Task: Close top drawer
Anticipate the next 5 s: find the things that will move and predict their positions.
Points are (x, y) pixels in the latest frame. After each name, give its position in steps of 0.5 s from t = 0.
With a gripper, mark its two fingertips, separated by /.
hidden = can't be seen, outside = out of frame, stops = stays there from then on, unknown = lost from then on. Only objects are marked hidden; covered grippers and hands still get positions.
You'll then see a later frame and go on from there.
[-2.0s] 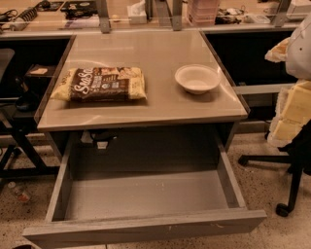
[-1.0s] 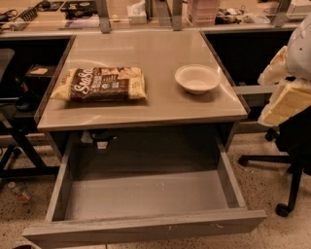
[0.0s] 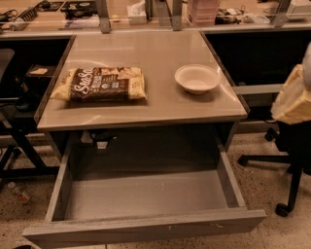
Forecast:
robot gripper: (272, 110)/(274, 116) (279, 141)/(281, 147) (287, 172)/(289, 179) (286, 205)/(288, 212) (268, 244)/(270, 247) (260, 247)/(262, 247) (257, 247)/(259, 247) (238, 247)/(240, 247) (225, 242)/(226, 247) (218, 231)/(219, 237) (214, 226)/(216, 232)

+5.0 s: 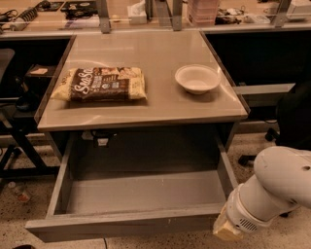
gray wooden drawer: (145, 184) (145, 183) (145, 183) (144, 179) (143, 168) stops
robot gripper: (214, 226)/(216, 232) (214, 226)/(216, 232) (215, 223)/(215, 240) (218, 214)/(215, 247) (224, 195)/(220, 247) (219, 208)/(216, 245) (214, 224)/(215, 234) (213, 224)/(214, 230) (204, 216)/(205, 222) (195, 207)/(196, 213) (190, 199)/(190, 205)

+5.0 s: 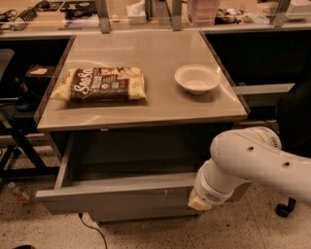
gray wooden drawer: (143, 165) (143, 162) (142, 158) (142, 153) (142, 151) (142, 149) stops
robot gripper: (190, 199)/(190, 205) (191, 196)/(191, 209) (195, 185)/(191, 220) (198, 174)/(191, 232) (198, 173)/(191, 232) (196, 181)/(190, 223) (191, 196)/(190, 207) (189, 196)/(189, 202) (183, 187)/(183, 192) (178, 179)/(179, 184) (176, 174)/(176, 179)

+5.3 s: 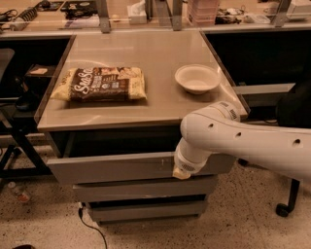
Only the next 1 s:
robot gripper: (174, 171)/(174, 176) (174, 168)/(174, 178) (176, 160)/(174, 187)

